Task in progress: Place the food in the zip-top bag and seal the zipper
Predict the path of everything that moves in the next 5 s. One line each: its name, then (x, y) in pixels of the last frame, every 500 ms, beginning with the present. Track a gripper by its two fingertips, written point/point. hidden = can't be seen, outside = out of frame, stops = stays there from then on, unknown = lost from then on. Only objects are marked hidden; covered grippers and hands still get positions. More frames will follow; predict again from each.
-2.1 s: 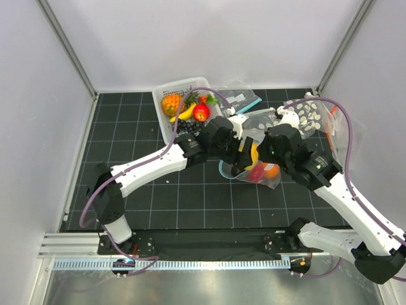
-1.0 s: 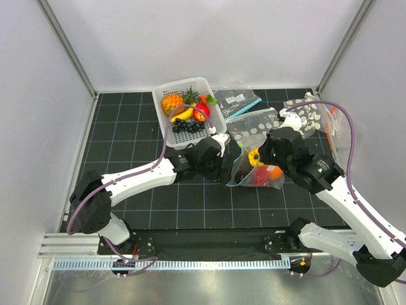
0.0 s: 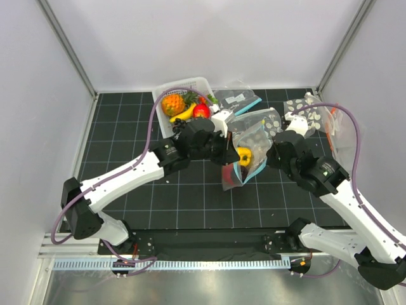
clear zip-top bag with blue zipper: (246, 157) (254, 165) (249, 163) (254, 160) (252, 161) (252, 162) (256, 162) (269, 164) (272, 167) stops
yellow bell pepper: (242, 156) (258, 163) (256, 161) (261, 160) (259, 160) (258, 161) (263, 160) (279, 160) (285, 163) stops
crimson round fruit: (231, 173) (255, 184) (244, 176) (250, 175) (247, 176) (246, 177) (252, 177) (271, 178) (277, 182) stops
orange: hidden (261, 182) (255, 181) (261, 179) (256, 179) (253, 180) (261, 179) (282, 178) (291, 179) stops
dark purple round fruit: (241, 172) (249, 177) (244, 165) (247, 159) (250, 158) (250, 158) (254, 159) (265, 161) (268, 167) stops
robot's left gripper: (239, 158)/(240, 158) (240, 164)/(240, 164) (235, 151)/(235, 151) (239, 152)/(240, 152) (245, 154)/(245, 154) (245, 154)/(245, 154) (243, 155)/(244, 155) (243, 159)/(244, 159) (210, 144)/(231, 147) (183, 112)/(205, 113) (189, 110)/(209, 113)
robot's right gripper: (269, 153)/(269, 153) (268, 151)/(268, 151) (267, 153)/(268, 153) (270, 148)/(270, 148) (262, 148)/(271, 150) (260, 153)/(272, 156) (265, 156)/(270, 157) (284, 141)/(284, 141) (277, 152)/(277, 152) (274, 150)/(275, 150) (272, 151)/(272, 151)

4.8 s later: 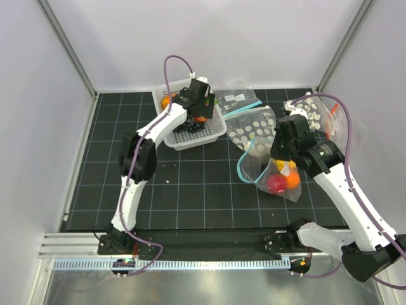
clear zip-top bag with blue zipper: (270, 169) (270, 169) (270, 169) (269, 169) (267, 171) (265, 174) stops
yellow bell pepper: (285, 165) (284, 165) (284, 165) (283, 165) (279, 165) (275, 166) stops
red and yellow apple: (201, 112) (201, 113) (199, 108) (211, 118) (235, 145) (250, 170) (252, 177) stops
toy carrot with green leaves: (203, 100) hidden (206, 116) stops
robot's left gripper: (188, 112)/(208, 114) (191, 112)/(210, 114) (187, 117)/(204, 119) (194, 113)/(212, 115) (231, 150)/(247, 159) (245, 167)/(261, 176) (244, 160)/(263, 171) (195, 130)/(217, 134) (186, 115)/(207, 119) (191, 119)/(210, 121) (188, 132)/(208, 133)

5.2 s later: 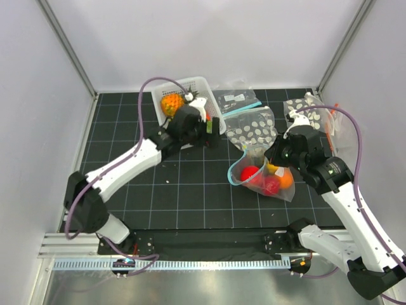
clear zip-top bag with blue zipper: (263, 174) (262, 175) (263, 175) (244, 165) (239, 171) (231, 169) stops
yellow bell pepper: (273, 166) (273, 167) (274, 168) (241, 157) (237, 161) (231, 161) (231, 162) (234, 163) stops
red and yellow apple: (250, 175) (249, 176) (250, 177) (246, 169) (244, 172) (235, 170) (235, 171) (236, 176) stops
crimson round fruit: (270, 185) (270, 186) (270, 186) (236, 184) (232, 189) (224, 187) (225, 188) (229, 190) stops
robot's left gripper: (199, 136)/(220, 140) (215, 168)/(232, 172) (231, 176)/(232, 177) (234, 151)/(234, 151) (219, 158)/(219, 158) (229, 163)/(229, 163) (235, 160)/(235, 160) (232, 158)/(246, 163) (229, 160)/(248, 168) (231, 156)/(250, 165) (228, 155)/(248, 163)
robot's right gripper: (267, 153)/(267, 153) (263, 155)/(263, 155) (263, 155)/(263, 155) (261, 158)/(262, 158) (262, 161)/(262, 161) (252, 160)/(252, 160) (245, 158)/(246, 158) (244, 157)/(245, 157) (241, 154)/(247, 156) (242, 150)/(250, 153) (249, 149)/(250, 150)

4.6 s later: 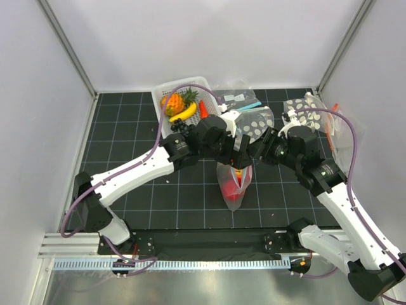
clear zip-top bag with blue zipper: (235, 170) (233, 170) (230, 171) (225, 174) (215, 187) (208, 195) (203, 200) (200, 206) (205, 200) (211, 195) (213, 194)
yellow bell pepper: (235, 164) (234, 164) (235, 164) (235, 167) (232, 183) (230, 191) (226, 196) (227, 203) (233, 199) (238, 197) (240, 198)
red and yellow apple: (238, 175) (237, 176) (234, 174) (230, 176) (222, 192) (215, 200) (210, 205) (209, 210) (213, 206) (219, 201) (222, 200)
crimson round fruit: (231, 191) (230, 191) (224, 186) (216, 186) (203, 201) (196, 205) (191, 210) (187, 215) (194, 207) (200, 201) (201, 197)
orange: hidden hidden hidden (226, 189) (216, 205) (210, 210) (205, 214) (203, 222) (210, 214) (215, 210) (215, 209)
robot's left gripper: (231, 154)/(251, 162) (228, 155)/(248, 163) (231, 157)/(231, 157) (229, 167)/(229, 167) (215, 176)/(215, 176) (209, 189)/(209, 189) (204, 195)/(204, 195) (202, 197)/(202, 197) (202, 194)/(202, 196) (210, 170)/(214, 183) (226, 157)/(229, 170)
robot's right gripper: (244, 149)/(252, 152) (247, 149)/(248, 150) (252, 150)/(252, 150) (257, 154)/(263, 154) (248, 161)/(263, 156) (236, 171)/(246, 159) (232, 179)/(236, 165) (232, 180)/(234, 171) (232, 177)/(232, 177) (235, 173)/(235, 173) (238, 174)/(238, 174)

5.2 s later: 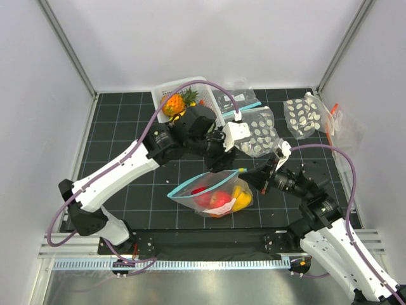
clear zip-top bag with blue zipper: (213, 194) (214, 194) (214, 194) (216, 192) (225, 189) (238, 182) (240, 176) (227, 167) (204, 155) (196, 149) (196, 149)
yellow bell pepper: (241, 198) (242, 198) (242, 199) (244, 200) (252, 199) (263, 189) (261, 184) (246, 179) (225, 167) (219, 165) (219, 165)
red and yellow apple: (220, 201) (221, 201) (221, 201) (223, 200) (229, 197) (242, 188) (242, 183) (230, 175) (209, 162) (201, 156) (201, 156)
crimson round fruit: (202, 196) (202, 196) (202, 196) (205, 194) (214, 190) (224, 182) (224, 178) (210, 171) (191, 165) (185, 163) (185, 163)
orange: (216, 209) (216, 209) (216, 209) (219, 208) (227, 205) (236, 197) (235, 192) (221, 185) (205, 177) (199, 174) (199, 174)
robot's left gripper: (231, 156)/(234, 168) (241, 162)/(243, 173) (245, 165)/(246, 174) (246, 170)/(246, 171) (244, 168)/(244, 170) (228, 170)/(228, 171) (208, 170)/(208, 172) (192, 159)/(193, 160) (172, 141)/(173, 142) (141, 135)/(165, 141) (129, 162)/(152, 166)
robot's right gripper: (239, 174)/(239, 174) (240, 175)/(240, 175) (240, 175)/(240, 175) (242, 175)/(242, 175) (249, 171)/(249, 171) (267, 161)/(267, 161) (278, 154)/(278, 154) (261, 148)/(261, 148) (235, 127)/(235, 127) (242, 112)/(263, 113) (276, 149)/(297, 158)

